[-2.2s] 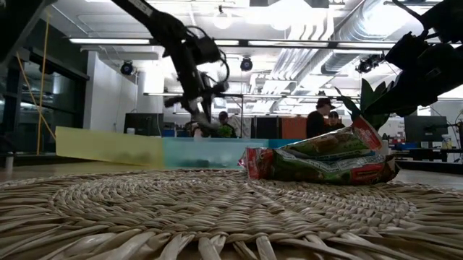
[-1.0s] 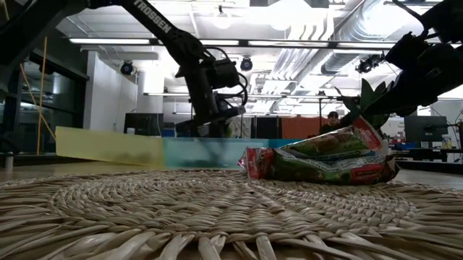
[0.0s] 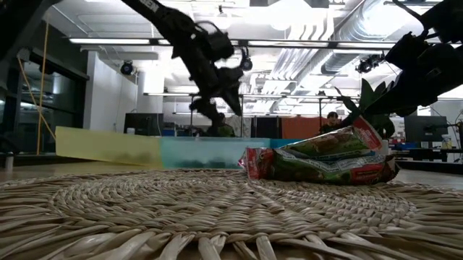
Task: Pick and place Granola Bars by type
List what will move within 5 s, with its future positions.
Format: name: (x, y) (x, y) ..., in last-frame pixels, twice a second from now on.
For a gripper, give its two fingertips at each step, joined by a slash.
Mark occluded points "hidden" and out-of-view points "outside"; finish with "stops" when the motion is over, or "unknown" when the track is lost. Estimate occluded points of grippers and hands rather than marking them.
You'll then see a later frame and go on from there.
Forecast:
robot's left gripper: (224, 128)/(241, 118) (232, 54)/(238, 33) outside outside outside (156, 12)/outside (145, 14)/outside (129, 20)/outside (124, 23)/outside (127, 33)/outside (127, 35)/outside
robot's right gripper: (366, 113)/(366, 113) (366, 113)/(366, 113) (366, 113)/(366, 113) (366, 113)/(366, 113) (366, 113)/(366, 113) (354, 82)/(354, 82) (355, 2)/(355, 2) outside outside (296, 31)/(296, 32) (345, 37)/(331, 53)

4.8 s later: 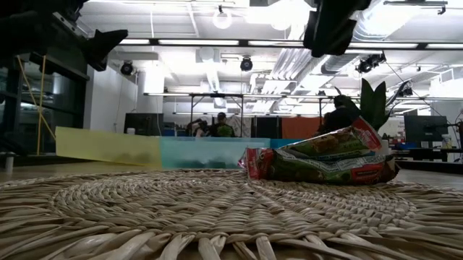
green and red granola bar: (315, 149) (315, 149) (315, 149) (315, 149) (315, 149) (316, 149) (314, 152) (310, 153) (290, 139) (250, 74) (234, 40)
robot's left gripper: (127, 33)/outside (127, 44)/(95, 7) (123, 69)/(92, 36) (121, 76)/(91, 44) stops
robot's right gripper: (319, 44)/(316, 54) (341, 50)/(326, 62) (345, 120)/(328, 121) (341, 120)/(326, 121) (351, 137)/(334, 136) (357, 155)/(340, 150) (343, 151)/(332, 147) (337, 149)/(333, 147) (319, 134)/(317, 134) (281, 72)/(280, 74) (244, 33)/(246, 35)

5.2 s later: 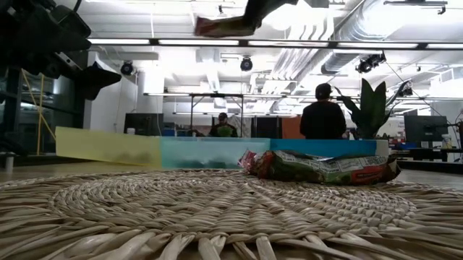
green and red granola bar: (227, 27) (284, 27) (292, 79) (295, 116) hidden hidden hidden hidden hidden hidden hidden
robot's right gripper: (248, 25)/(251, 27) (300, 21)/(303, 21) (302, 84)/(305, 85) (295, 120)/(298, 122) (293, 121)/(297, 124) (294, 123)/(297, 126) (288, 117)/(295, 123) (258, 65)/(261, 73) (259, 24)/(261, 32) (296, 27)/(292, 43) (352, 58)/(336, 80)

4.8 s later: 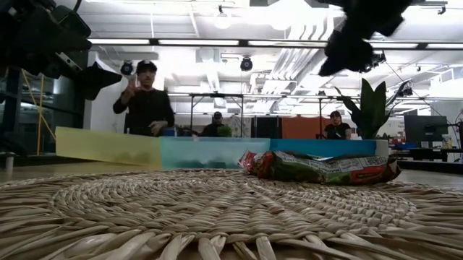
green and red granola bar: (327, 168) (327, 168) (329, 170) (328, 169) (319, 146) (309, 117) (284, 55) hidden hidden hidden (289, 40)
robot's right gripper: (331, 52)/(320, 73) (363, 93)/(341, 109) (356, 159)/(340, 161) (353, 171)/(341, 167) (358, 177)/(346, 174) (358, 175)/(352, 174) (309, 61)/(306, 67) outside outside outside (281, 10)/(283, 13)

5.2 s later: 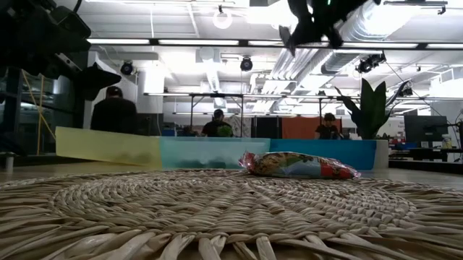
green and red granola bar: (289, 40) (292, 110) (311, 147) hidden hidden hidden hidden hidden hidden hidden hidden
robot's right gripper: (287, 44)/(289, 46) (294, 114)/(297, 115) (303, 145)/(307, 145) (289, 136)/(296, 137) (262, 16)/(263, 25) outside outside (288, 24)/(284, 34) (299, 114)/(293, 119) (312, 144)/(301, 147) (299, 150)/(290, 148)

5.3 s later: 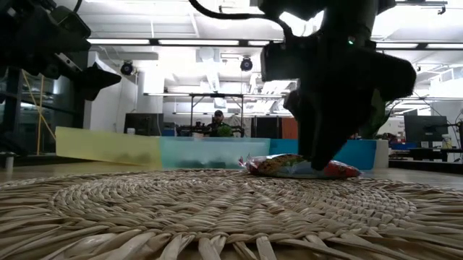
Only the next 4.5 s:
light blue and red granola bar: (302, 167) (305, 167) (306, 167) (302, 137) (293, 63) (285, 4) hidden hidden (302, 35) (322, 116)
robot's right gripper: (313, 168)/(301, 164) (312, 184)/(303, 177) (312, 186)/(307, 182) (311, 182)/(307, 179) (274, 102)/(272, 105) outside outside outside (293, 41)/(298, 41) (307, 124)/(312, 125)

